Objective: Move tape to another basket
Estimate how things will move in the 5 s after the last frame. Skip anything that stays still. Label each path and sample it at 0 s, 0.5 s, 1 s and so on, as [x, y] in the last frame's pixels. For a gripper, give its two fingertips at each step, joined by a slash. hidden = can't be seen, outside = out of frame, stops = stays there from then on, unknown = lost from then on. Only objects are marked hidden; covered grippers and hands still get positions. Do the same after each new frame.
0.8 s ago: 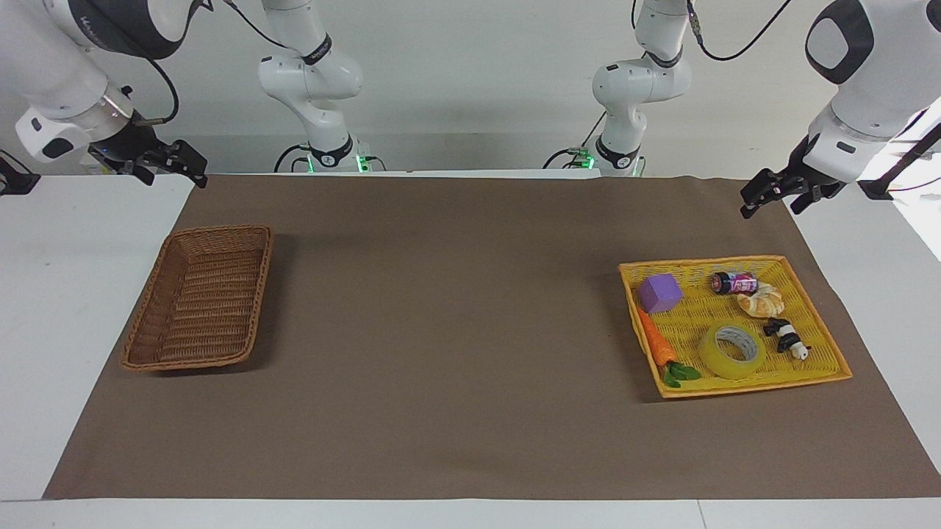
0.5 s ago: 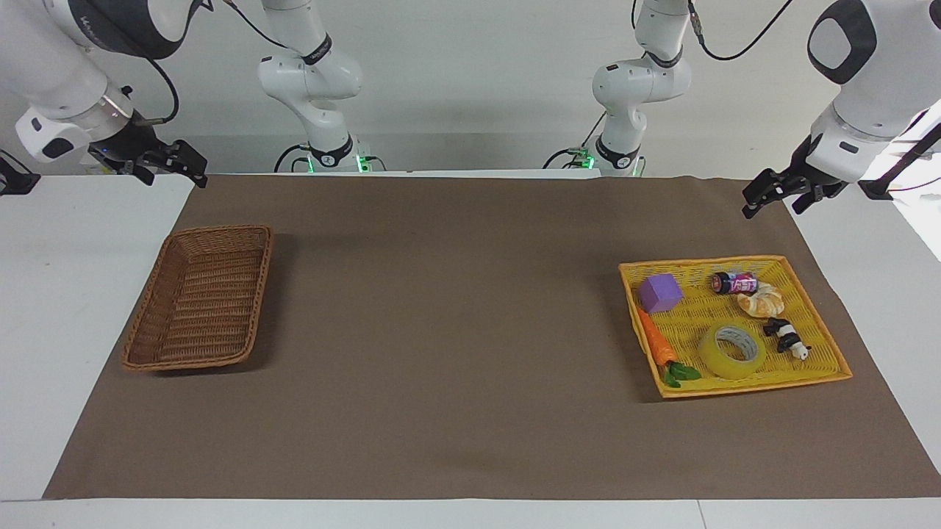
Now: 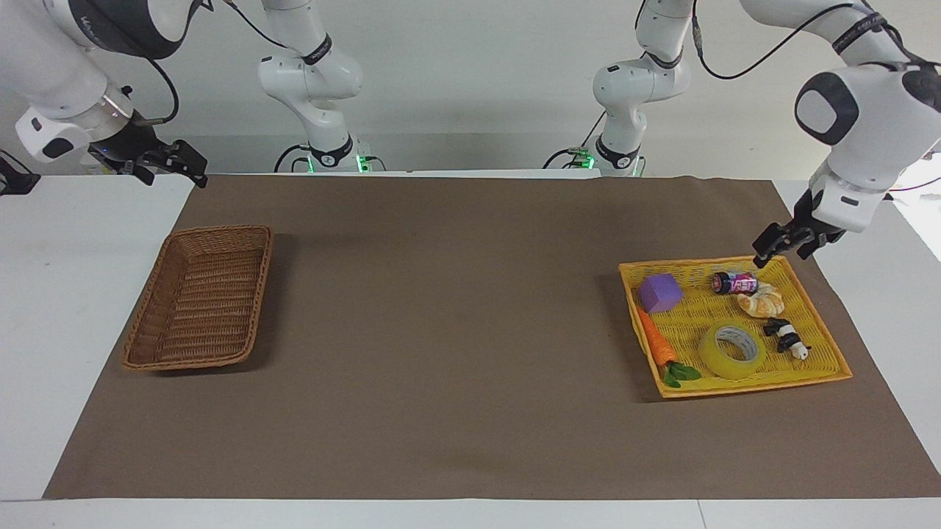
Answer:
yellow tape roll: [731, 351] [731, 351] [732, 355] [738, 356] [678, 342] [518, 291] [474, 274] stops
robot's left gripper: [762, 263]/[803, 254] [749, 337]/[777, 330] [741, 360]/[762, 353] [744, 357]/[751, 354] [697, 343]/[704, 338] [516, 296]/[526, 293] [486, 282]/[495, 280] stops
robot's right gripper: [152, 180]/[202, 183] [152, 180]/[202, 183] [152, 180]/[202, 183] [152, 180]/[202, 183] [152, 180]/[202, 183] [152, 180]/[202, 183] [240, 216]/[273, 200] [380, 284]/[393, 268] [435, 291]/[449, 278] [447, 288]/[462, 274] [453, 288]/[463, 278]

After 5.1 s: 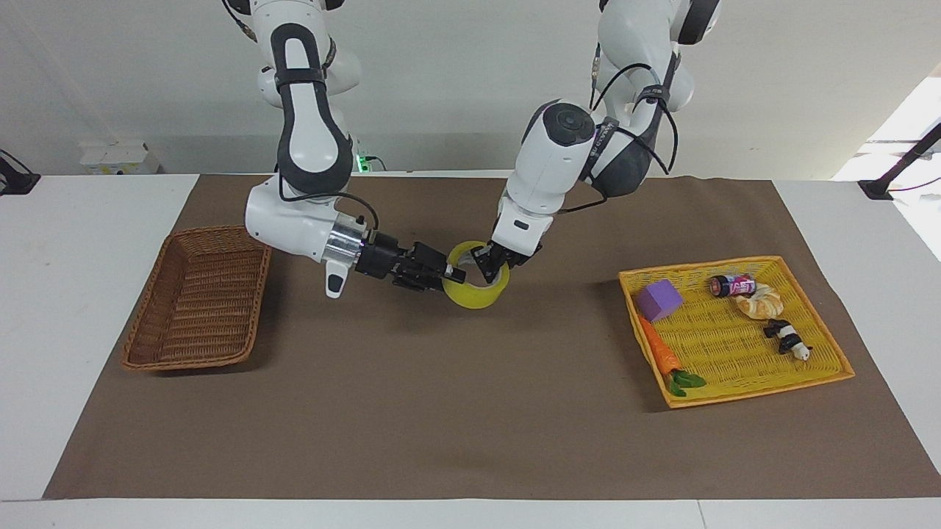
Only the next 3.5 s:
yellow tape roll: [475, 275] [422, 291] [284, 283] [201, 279] [218, 290] [205, 294] [191, 304] [191, 304]
robot's left gripper: [487, 283]/[497, 280] [487, 274]/[522, 265] [698, 292]/[728, 273] [797, 283]/[828, 268] [799, 270]/[834, 254] [780, 215]/[827, 201] [772, 207]/[819, 195] [758, 216]/[805, 206]
robot's right gripper: [452, 288]/[463, 278] [435, 289]/[447, 280] [253, 289]/[264, 279] [180, 281]/[189, 268] [200, 289]/[208, 276] [174, 301]/[194, 279] [128, 279]/[177, 260] [152, 203]/[206, 199]

